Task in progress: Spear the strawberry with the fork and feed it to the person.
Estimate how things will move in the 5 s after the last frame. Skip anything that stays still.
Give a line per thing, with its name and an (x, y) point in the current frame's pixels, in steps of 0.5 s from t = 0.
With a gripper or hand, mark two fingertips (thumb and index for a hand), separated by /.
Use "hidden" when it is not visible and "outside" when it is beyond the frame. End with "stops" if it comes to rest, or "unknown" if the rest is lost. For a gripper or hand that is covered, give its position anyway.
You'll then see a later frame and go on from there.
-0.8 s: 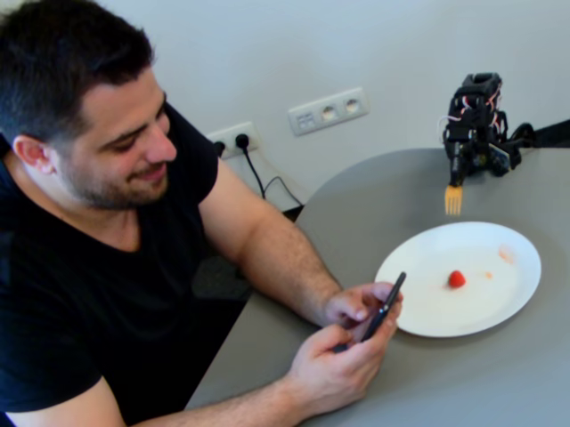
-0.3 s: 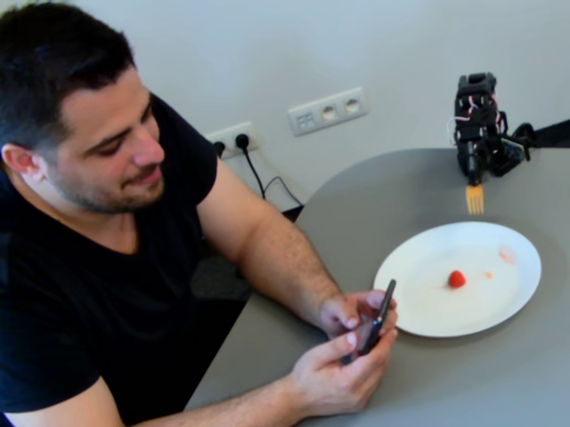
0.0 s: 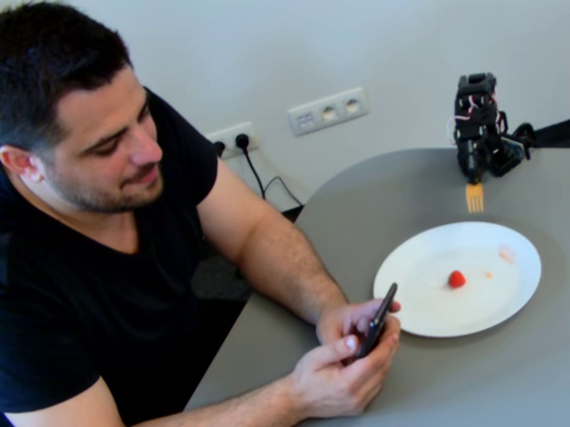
orange plastic fork: (475, 196) (472, 207) (467, 243) (457, 249) (450, 254) (452, 256) (453, 256) (453, 256) (453, 263) stops
black robot gripper: (471, 184)/(476, 183) (469, 197)/(475, 197) (464, 233)/(469, 232) (455, 239)/(460, 238) (447, 244)/(452, 243) (449, 246)/(454, 245) (450, 245)/(456, 244) (450, 245)/(456, 244) (450, 253)/(455, 252) stops
human hand on the left: (355, 342)/(395, 320) (358, 342)/(395, 321) (354, 343)/(395, 322) (355, 338)/(391, 326) (365, 336)/(388, 330) outside outside (212, 230)/(240, 233) (213, 286)/(244, 264) (211, 297)/(243, 269) (210, 293)/(240, 267)
human hand on the right: (351, 336)/(398, 307) (351, 336)/(397, 306) (351, 338)/(401, 308) (351, 337)/(398, 309) (353, 336)/(395, 311) (273, 361)/(314, 354) (175, 386)/(187, 400) (206, 347)/(182, 364) (223, 311)/(229, 371) (217, 305)/(233, 375) (210, 305)/(226, 374)

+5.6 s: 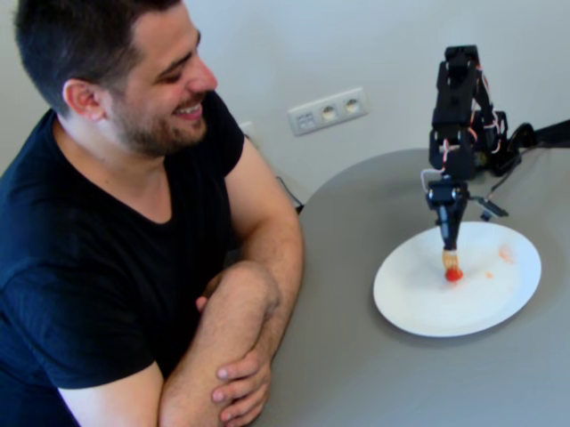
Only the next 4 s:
red strawberry: (453, 274) (363, 179) (313, 114) (285, 125) hidden hidden hidden hidden hidden
orange plastic fork: (451, 261) (370, 164) (328, 102) (301, 113) (324, 131) (379, 142) (435, 153) (456, 178) (461, 189)
black robot gripper: (447, 251)/(452, 250) (373, 152)/(379, 154) (337, 94)/(341, 99) (311, 106)/(315, 111) (331, 122)/(336, 126) (384, 131)/(389, 133) (436, 141)/(441, 141) (455, 166)/(460, 165) (460, 177)/(465, 176)
human hand on the left: (208, 289)/(237, 263) (208, 291)/(238, 263) (209, 292)/(239, 265) (212, 292)/(241, 266) (214, 292)/(242, 267) (213, 293)/(242, 268) (213, 293)/(242, 269) (206, 337)/(240, 340) (180, 399)/(209, 405)
human hand on the right: (200, 306)/(218, 374) (204, 306)/(222, 374) (208, 306)/(226, 377) (215, 307)/(232, 379) (217, 308)/(234, 380) (218, 308)/(234, 380) (218, 308)/(233, 380) (243, 292)/(271, 300) (251, 294)/(286, 259)

